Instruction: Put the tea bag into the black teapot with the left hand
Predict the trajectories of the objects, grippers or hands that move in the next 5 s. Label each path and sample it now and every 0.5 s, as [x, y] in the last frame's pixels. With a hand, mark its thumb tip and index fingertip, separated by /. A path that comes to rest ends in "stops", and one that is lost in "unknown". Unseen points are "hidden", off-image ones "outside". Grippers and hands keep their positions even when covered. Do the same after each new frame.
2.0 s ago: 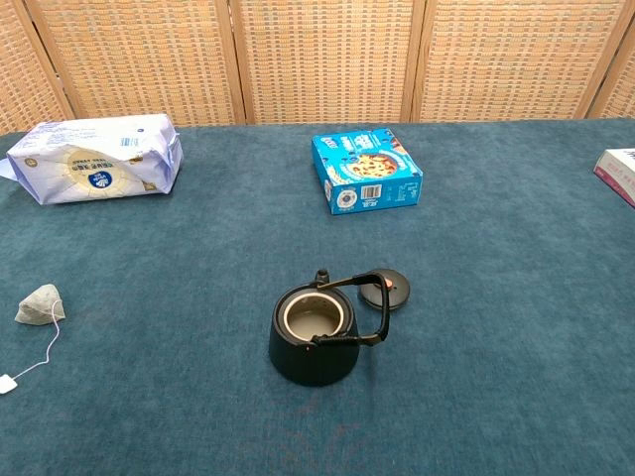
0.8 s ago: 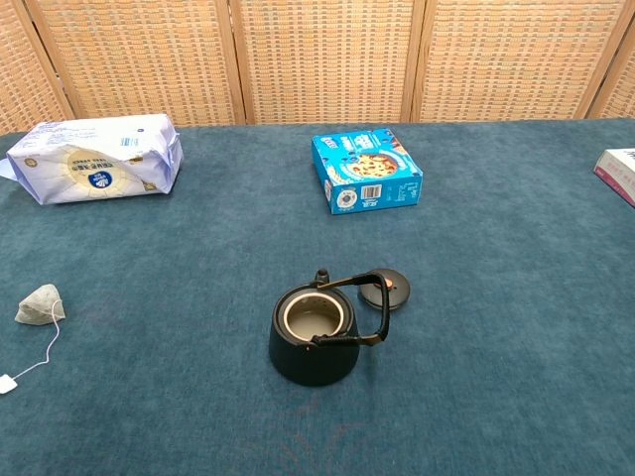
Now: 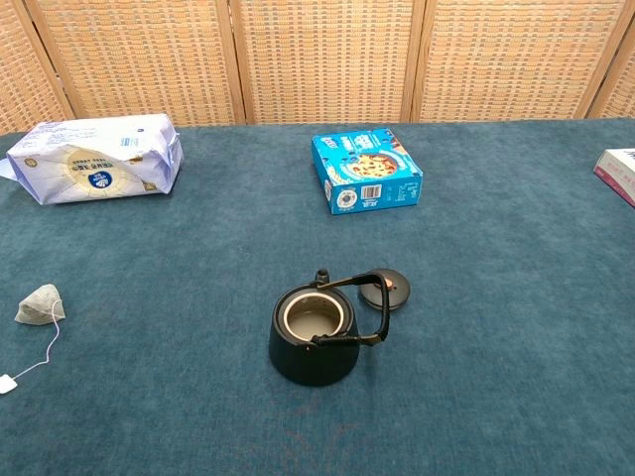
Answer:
tea bag with string and tag: [41, 306] [41, 306] [41, 306] [41, 306] [41, 306] [41, 306] [41, 306] [41, 306] [145, 306] [176, 316] [229, 290]
left robot hand: outside outside [0, 398]/[2, 374] [0, 396]/[4, 381] [0, 389]/[6, 381] [3, 384]/[8, 380] [0, 361]/[6, 357] [1, 281]/[9, 277] [51, 223]/[59, 221] [108, 189]/[117, 188] [187, 155]/[195, 155]

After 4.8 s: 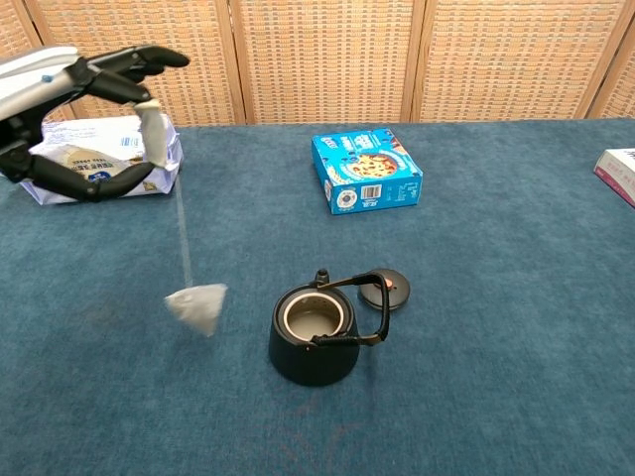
tea bag with string and tag: [199, 305] [273, 268] [310, 286] [340, 300] [339, 300] [320, 304] [310, 314] stops
left robot hand: [152, 165]/[160, 165] [240, 142]/[248, 140] [270, 158]/[277, 155] [285, 171]/[292, 169] [240, 177]/[246, 176] [190, 200]/[196, 199] [162, 249]/[199, 204] [143, 282]/[206, 180] [151, 237]/[230, 188] [184, 230]/[263, 225] [220, 261]/[289, 276]

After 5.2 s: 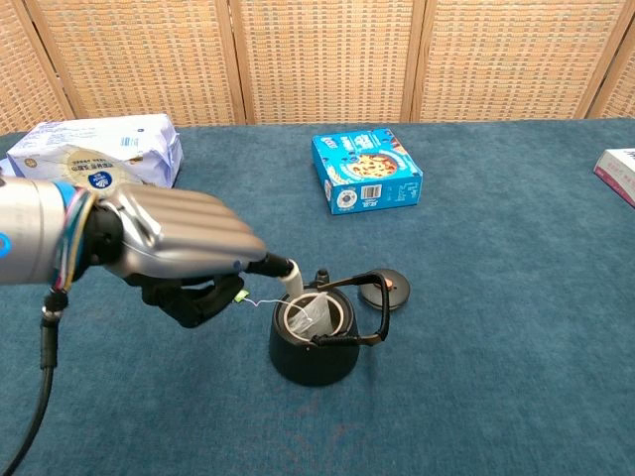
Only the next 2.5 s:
left robot hand: [234, 281]/[298, 299] [254, 299]/[308, 314] [235, 269]/[301, 268] [193, 227]/[279, 203] outside outside

